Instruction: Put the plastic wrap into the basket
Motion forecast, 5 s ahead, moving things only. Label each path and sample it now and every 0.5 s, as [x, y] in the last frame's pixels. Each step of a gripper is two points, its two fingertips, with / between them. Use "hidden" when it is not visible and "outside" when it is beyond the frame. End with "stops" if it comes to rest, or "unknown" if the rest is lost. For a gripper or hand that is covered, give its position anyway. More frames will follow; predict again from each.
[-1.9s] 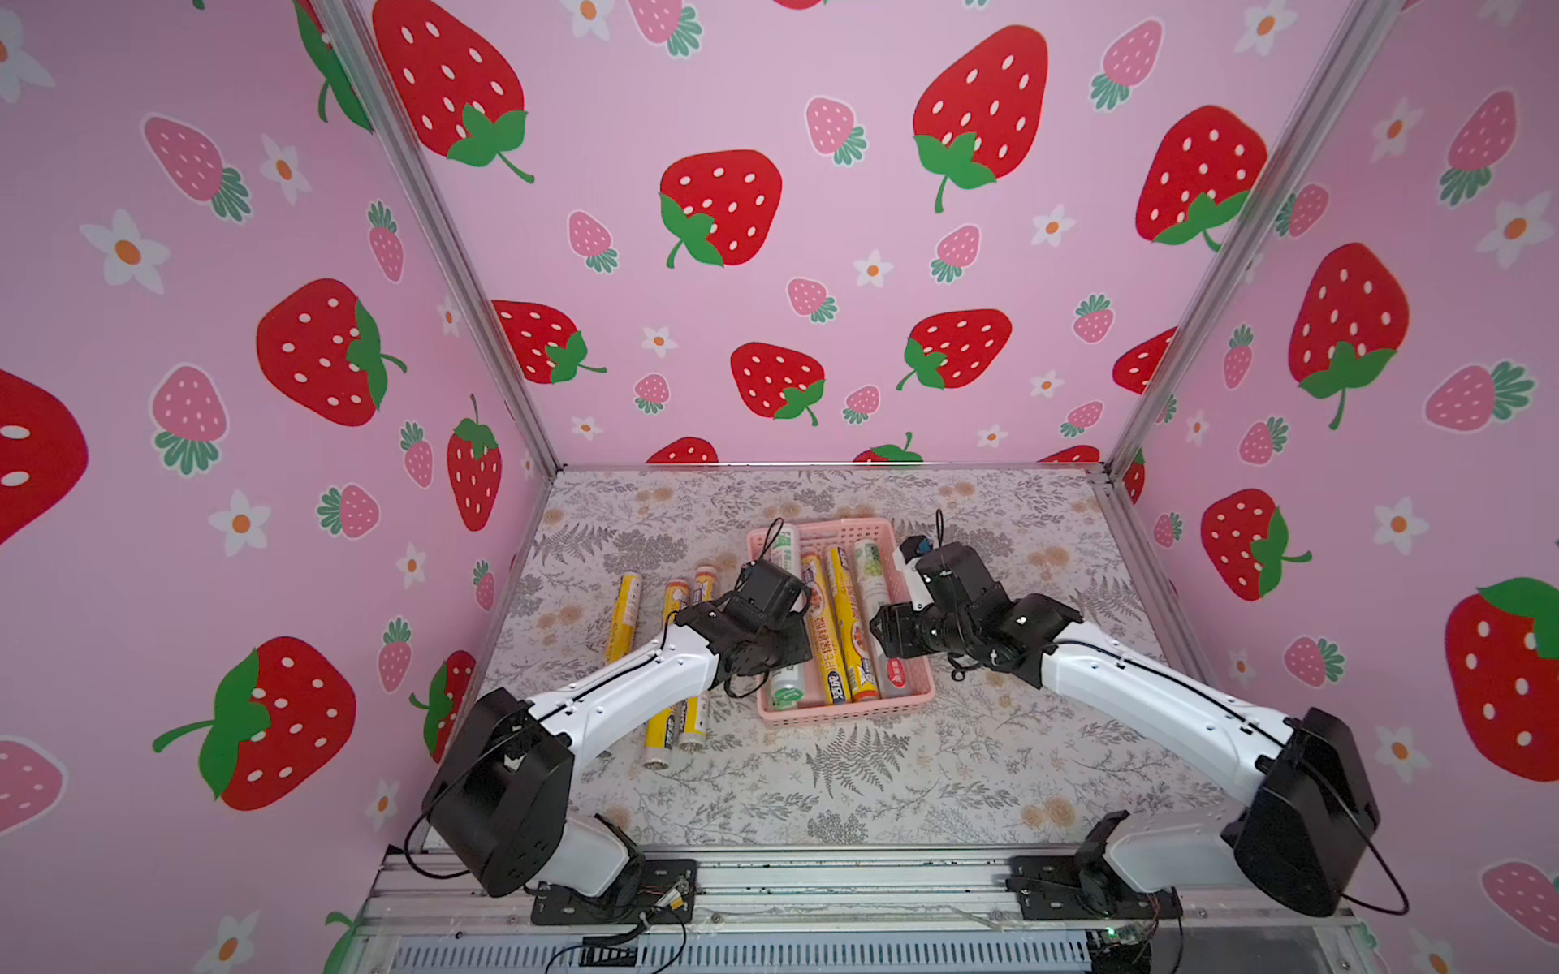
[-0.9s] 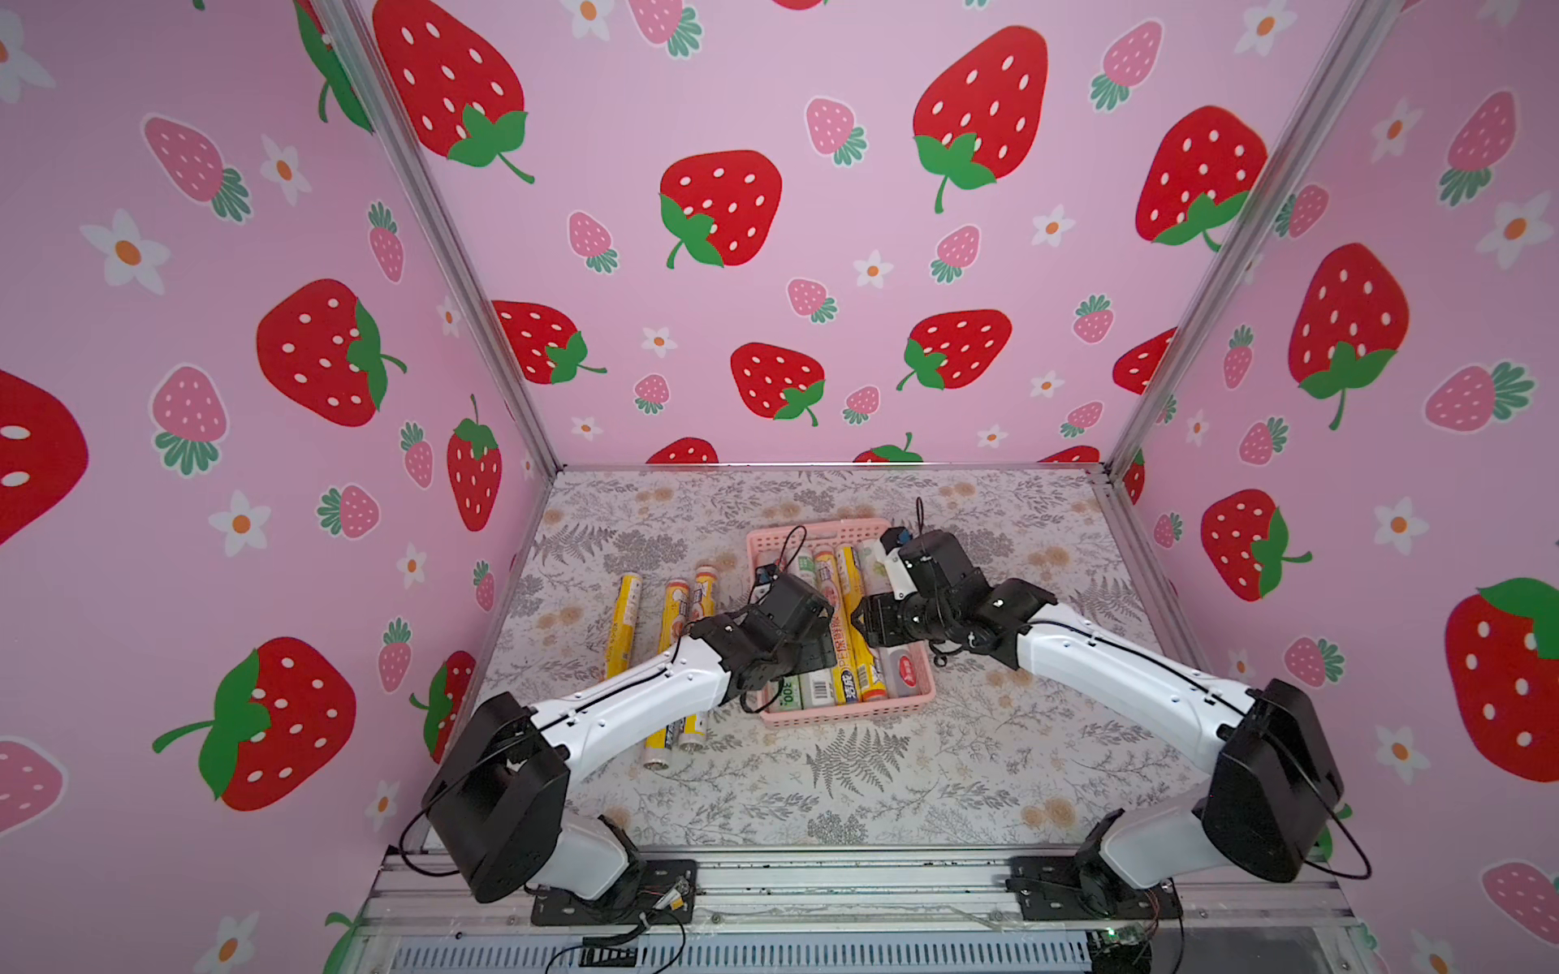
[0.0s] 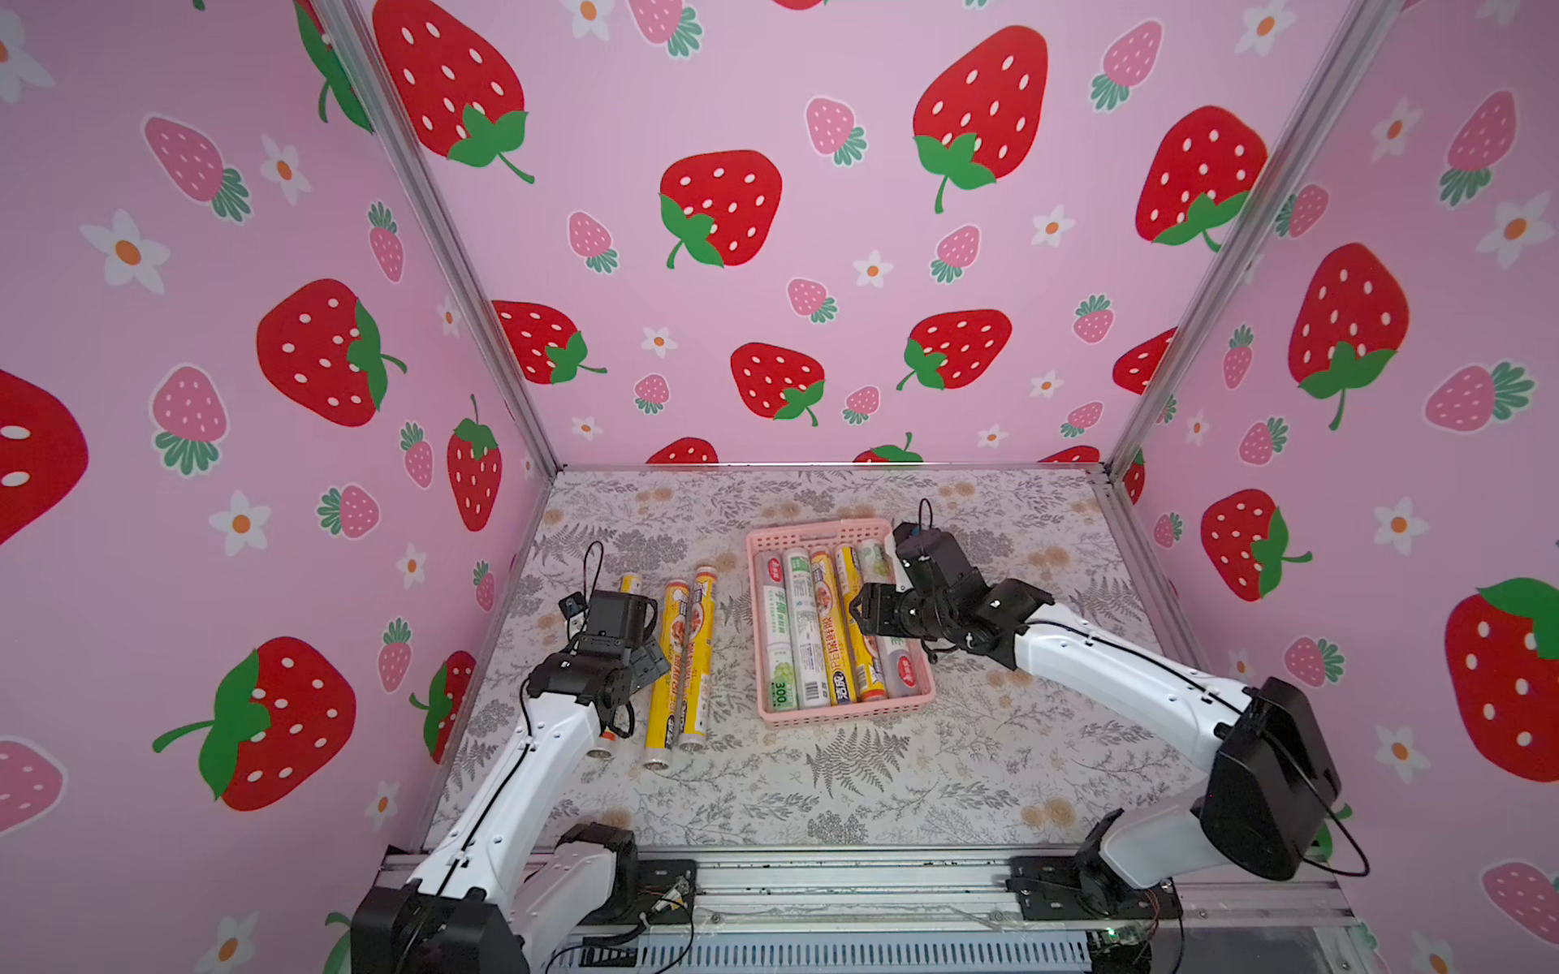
yellow plastic wrap roll: [614, 660] [614, 660] [614, 660] [605, 661] [601, 654] [627, 623] [757, 601] [857, 595] [873, 604] stops
left gripper: [607, 653]/[660, 660] [602, 660]/[655, 666] [597, 667]/[650, 672] [602, 685]/[652, 677] [603, 686]/[642, 674] [628, 664]/[659, 655] [749, 649]/[780, 646] [843, 642]/[874, 642] [860, 642]/[896, 641] [847, 637]/[897, 635] [724, 660]/[777, 662]
right gripper: [850, 599]/[860, 628] [856, 608]/[866, 637] [862, 616]/[872, 645] [865, 618]/[874, 647] [866, 616]/[876, 646] [867, 610]/[877, 642] [895, 602]/[905, 633] [919, 601]/[928, 633] [926, 613]/[934, 645] [927, 618]/[937, 650] [912, 613]/[924, 644]

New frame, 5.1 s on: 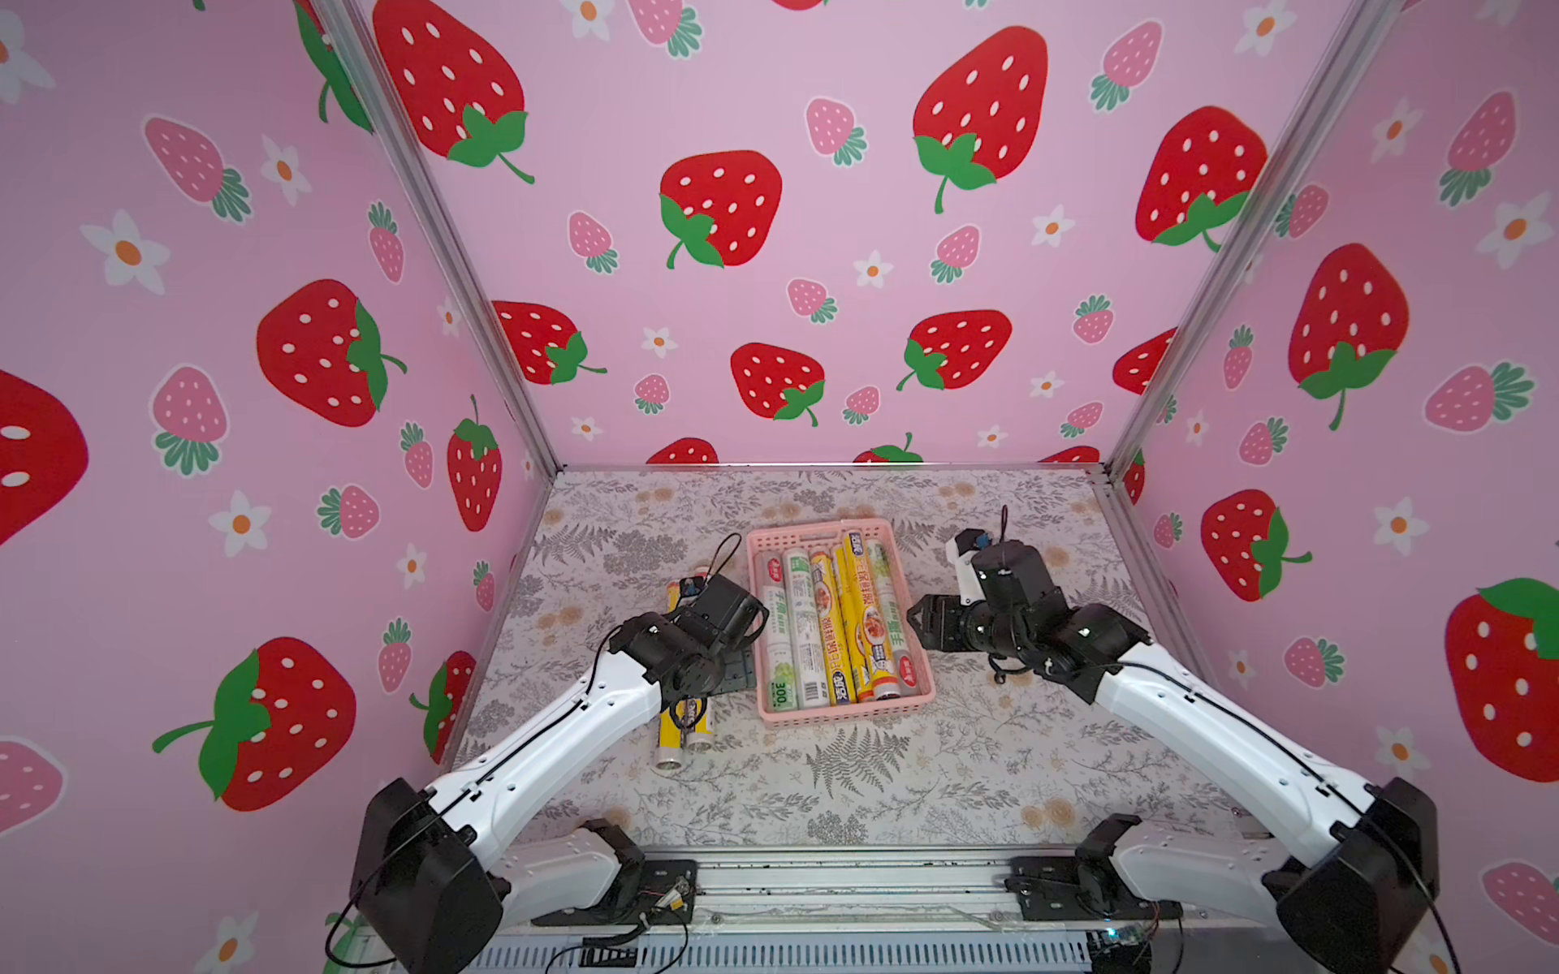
yellow plastic wrap roll: [702, 655] [702, 655] [702, 655] [716, 651] [723, 631] [716, 595] [749, 586] [802, 594] [821, 602] stops
left gripper: [694, 667]/[748, 670] [690, 672]/[743, 673] [691, 678]/[744, 678] [708, 687]/[750, 684] [716, 680]/[749, 676] [712, 657]/[743, 652] [750, 657]/[780, 651] [804, 653]/[833, 645] [822, 653]/[853, 645] [822, 651]/[862, 643] [747, 657]/[799, 656]

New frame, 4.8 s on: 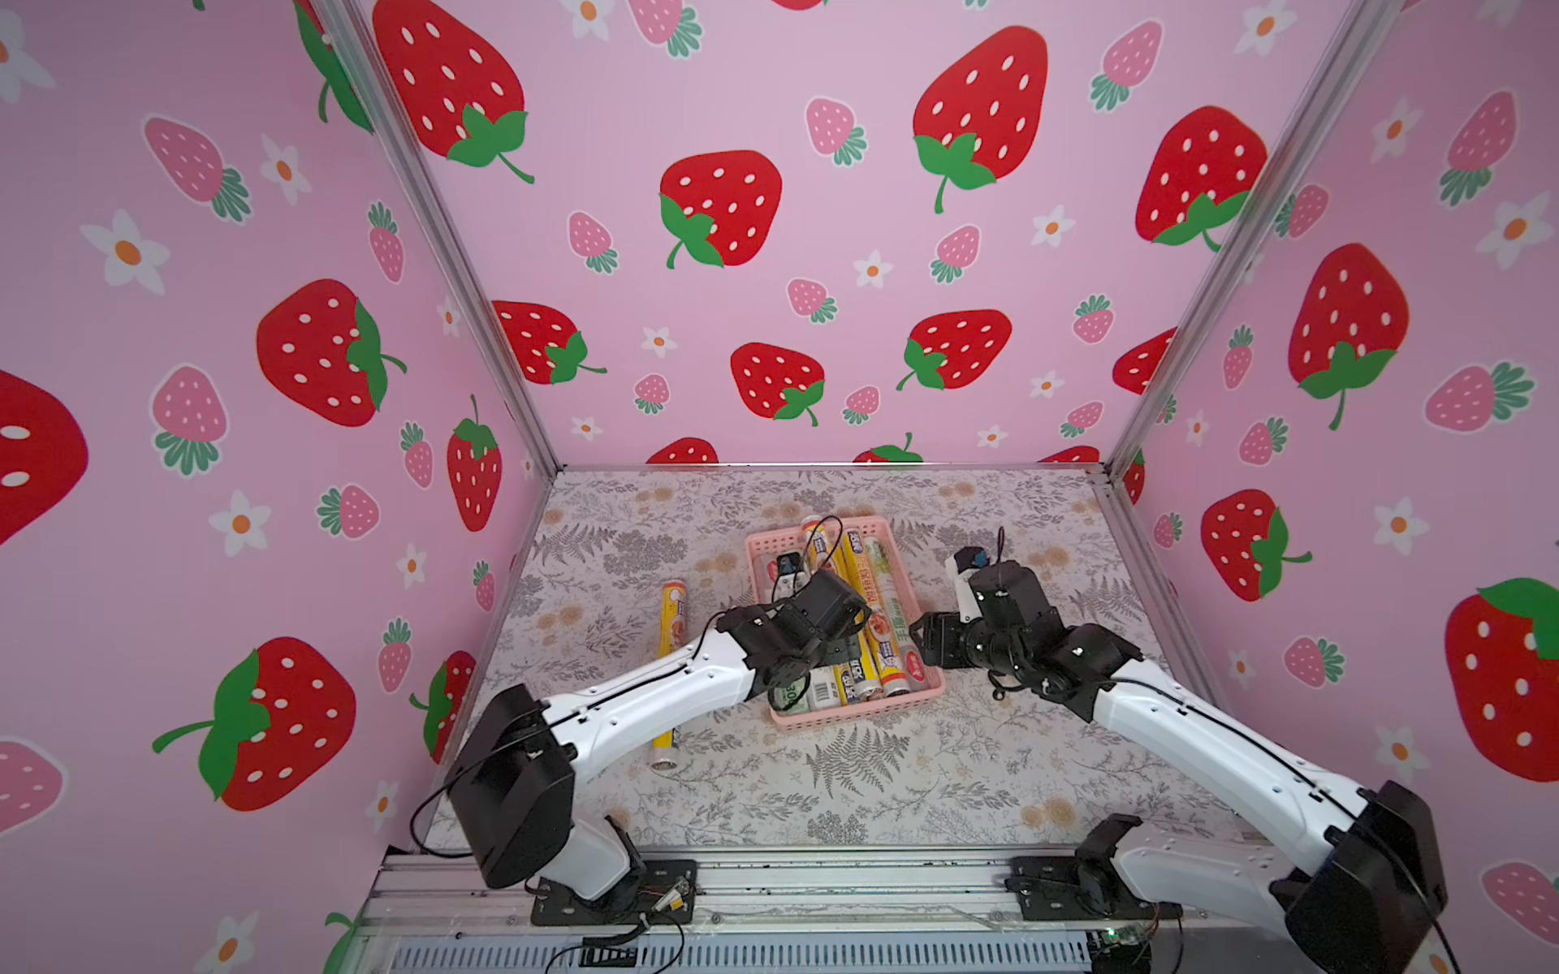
left gripper: [806, 648]/[857, 640] [658, 672]/[711, 679] [650, 687]/[704, 692] [650, 691]/[702, 693] [653, 694]/[704, 694] [656, 694]/[706, 692] [660, 694]/[709, 692] stops
right gripper: [911, 626]/[923, 657] [909, 626]/[921, 657] [889, 614]/[901, 645] [857, 611]/[868, 639] [833, 611]/[843, 638] [826, 629]/[851, 636] [823, 636]/[855, 633] [823, 639]/[855, 637] [823, 643]/[855, 640] [822, 646]/[854, 644] [826, 632]/[851, 640]

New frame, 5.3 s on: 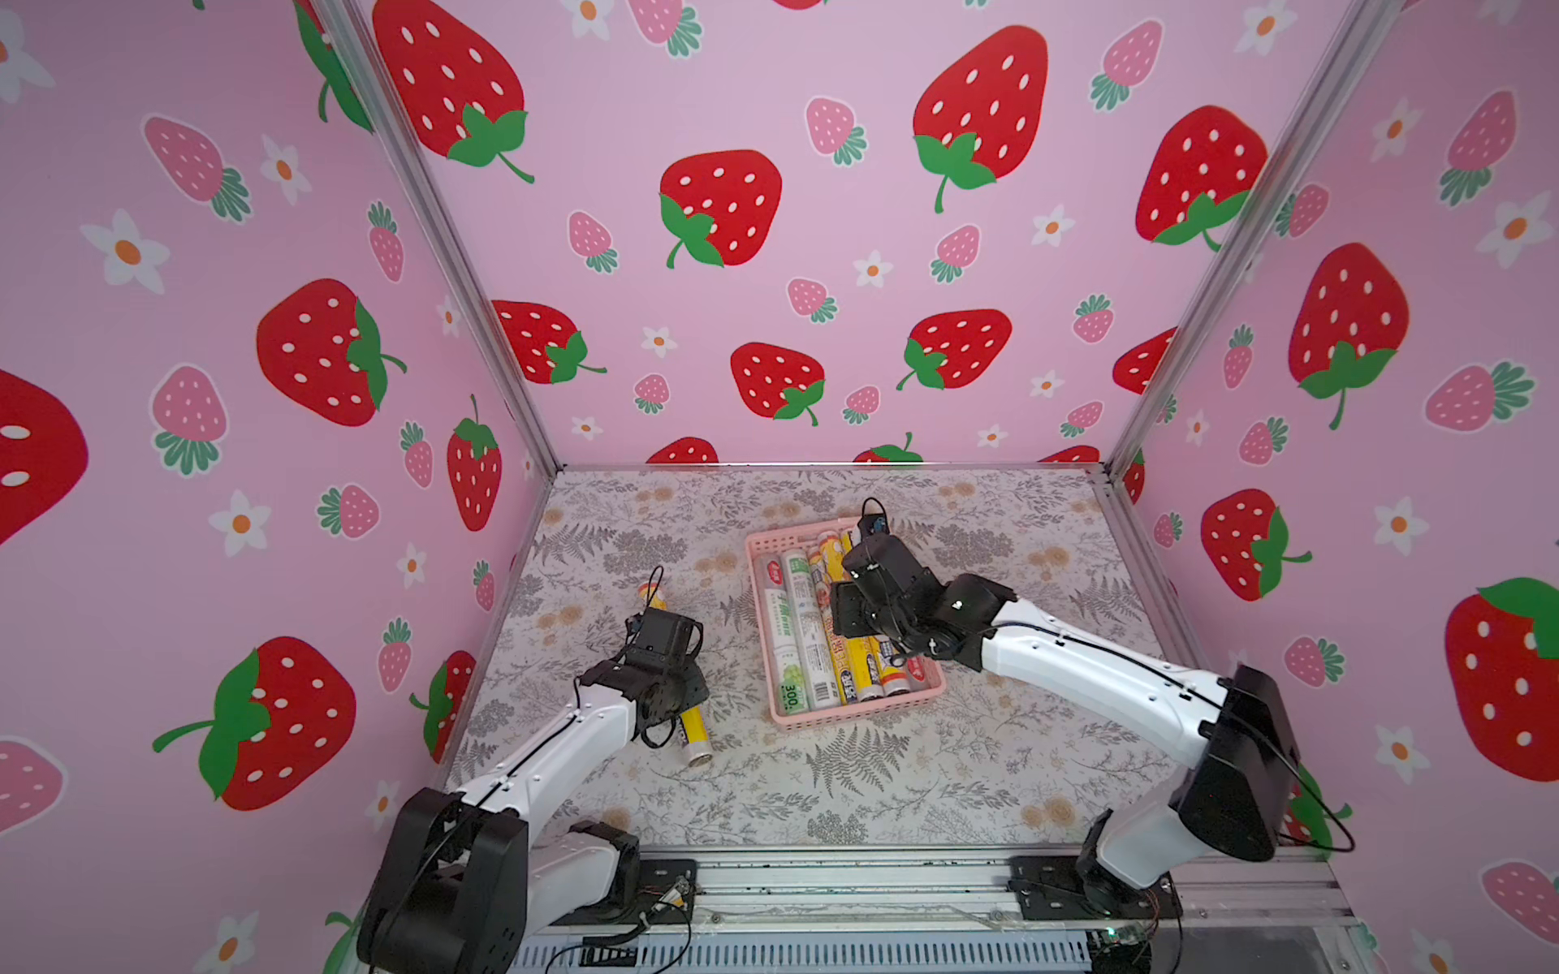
yellow plastic wrap roll: [677, 670] [677, 651] [703, 631] [768, 608] [795, 600] [800, 603] [801, 606] [799, 606] [797, 606] [796, 616] [794, 626]
left gripper: [667, 696]/[699, 689] [667, 681]/[699, 674] [693, 660]/[724, 654] [756, 630]/[787, 628] [782, 624]/[815, 622] [770, 624]/[808, 621] [728, 618]/[777, 616] [752, 620]/[797, 617] [775, 621]/[817, 618] [788, 624]/[824, 623] [799, 631]/[831, 631]
right gripper: [833, 609]/[848, 633] [882, 613]/[890, 642] [916, 619]/[922, 651] [930, 628]/[937, 659] [932, 632]/[939, 663] [941, 630]/[946, 663] [960, 623]/[960, 657] [960, 632]/[961, 666] stops

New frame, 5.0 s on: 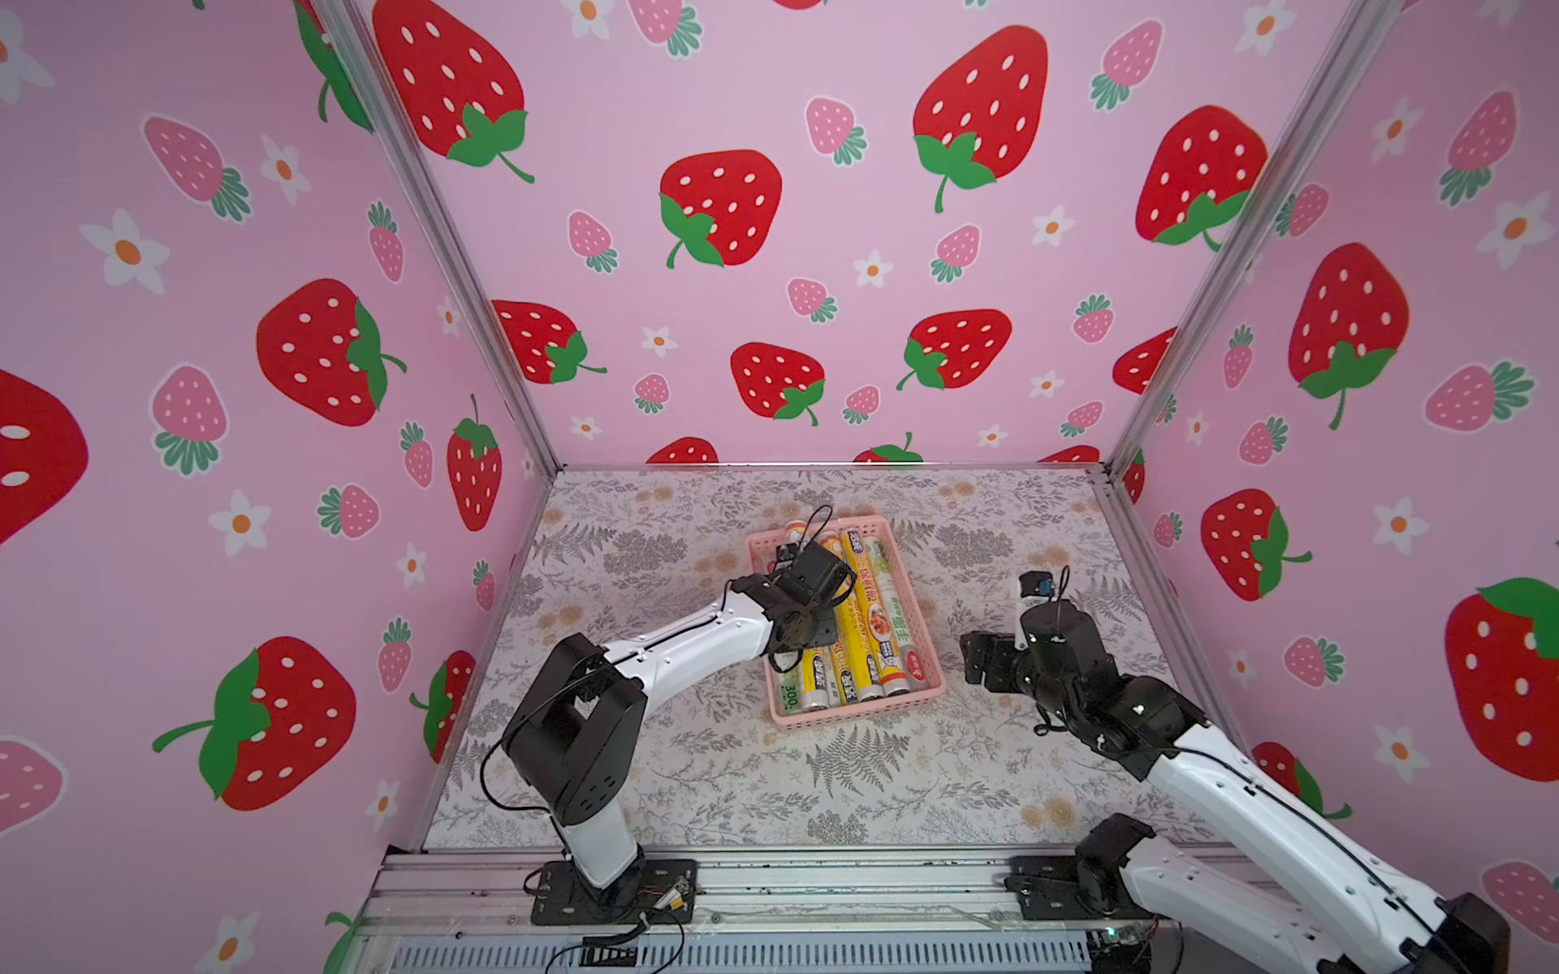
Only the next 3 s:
left gripper: [799, 631]/[831, 631] [811, 636]/[843, 636] [709, 636]/[755, 633] [637, 636]/[708, 631] [599, 621]/[681, 615] stops
right gripper: [962, 640]/[967, 677] [960, 643]/[962, 679] [999, 648]/[1106, 655] [1016, 634]/[1115, 645] [1019, 617]/[1106, 630] stops

